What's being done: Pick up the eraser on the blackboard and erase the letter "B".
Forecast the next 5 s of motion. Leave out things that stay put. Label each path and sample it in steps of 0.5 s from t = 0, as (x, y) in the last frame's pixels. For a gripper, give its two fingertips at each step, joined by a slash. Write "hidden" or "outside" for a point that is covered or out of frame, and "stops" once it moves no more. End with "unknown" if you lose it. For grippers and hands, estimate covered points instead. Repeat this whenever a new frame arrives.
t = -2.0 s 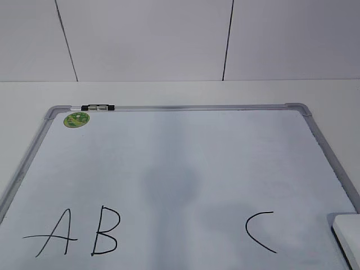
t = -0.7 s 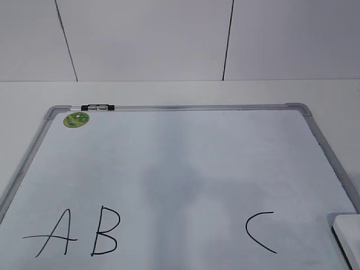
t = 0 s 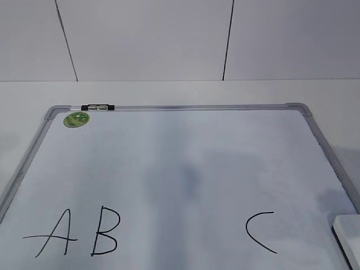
robot's left gripper: outside outside outside/(5, 150) (9, 160)/(21, 159) (17, 162)/(28, 162) (21, 164)/(32, 163) (23, 168)/(35, 168) (25, 168)/(32, 168) (28, 168)/(31, 168) stops
robot's right gripper: outside outside outside outside outside outside outside outside outside outside (359, 261)/outside

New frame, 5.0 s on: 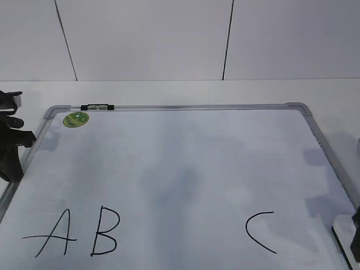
white board eraser: (358, 243) (358, 243) (357, 244) (357, 244) (358, 242) (357, 225) (330, 201) (258, 200) (198, 200) (179, 204) (150, 211)
robot's right gripper: (359, 261)/outside (351, 259)/outside (347, 262)/outside (347, 266)/outside (350, 264)/outside (352, 243)/outside (308, 199)/(342, 199) (225, 202)/(255, 193) (174, 196)/(204, 187) (157, 201)/(191, 197) (128, 198)/(164, 198)

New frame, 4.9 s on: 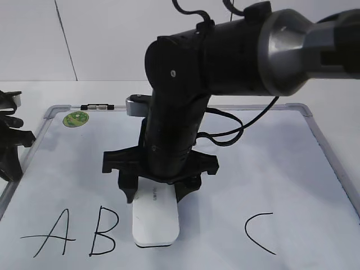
white board eraser: (155, 208) (134, 223) (115, 234) (105, 230) (105, 229) (109, 229) (119, 221) (148, 199) (167, 172) (167, 163) (157, 177)
robot's right gripper: (132, 199)/(168, 198) (98, 208)/(135, 206) (90, 228)/(128, 225) (81, 226)/(118, 223) (88, 235)/(125, 229) (94, 233)/(130, 223) (106, 222)/(140, 213) (127, 202)/(158, 193) (155, 170)/(178, 152) (136, 168)/(155, 145) (154, 193)/(162, 163)

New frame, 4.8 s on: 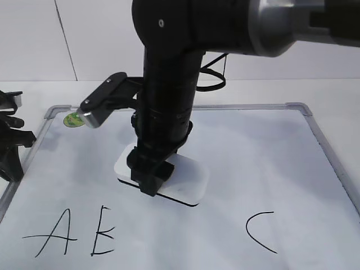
white board eraser: (161, 174) (152, 181) (143, 187) (135, 194) (132, 201) (113, 222) (113, 229) (109, 247) (116, 253) (122, 250) (125, 226)
robot's right gripper: (147, 185)/(161, 159) (154, 193)/(161, 164) (145, 213)/(148, 182) (129, 212)/(131, 183) (123, 219)/(126, 191) (100, 243)/(106, 211) (103, 254)/(111, 220) outside/(103, 243) outside/(111, 251) (119, 269)/(126, 234) (115, 251)/(122, 218)

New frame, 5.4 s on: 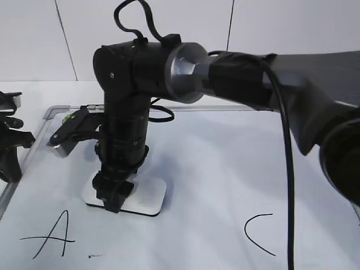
white board eraser: (124, 193) (131, 176) (132, 175) (127, 184) (115, 207) (111, 229) (110, 242) (99, 264) (102, 261) (123, 234) (141, 202)
robot's right gripper: (118, 207)/(128, 182) (125, 185)/(137, 164) (120, 186)/(133, 166) (117, 194)/(130, 171) (101, 217)/(114, 191) (102, 245)/(116, 215) (106, 260)/(121, 228) outside/(102, 267) outside (119, 258)/(131, 224) (132, 188)/(147, 167)

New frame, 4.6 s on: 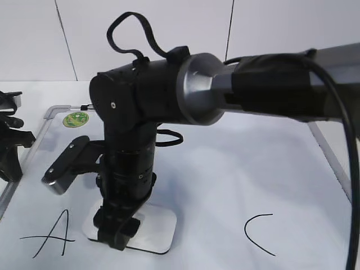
white board eraser: (129, 226) (145, 192) (161, 158) (177, 124) (253, 137) (332, 151) (328, 160) (320, 168) (323, 169) (325, 168) (326, 168)
robot's right gripper: (126, 239)/(137, 209) (135, 177)/(150, 157) (135, 160)/(151, 142) (166, 118)/(185, 104) (272, 112)/(298, 103) (316, 148)/(347, 144) (313, 153)/(342, 151) (306, 162)/(334, 161) (311, 164)/(339, 163) (312, 165)/(341, 163) (306, 167)/(345, 164)

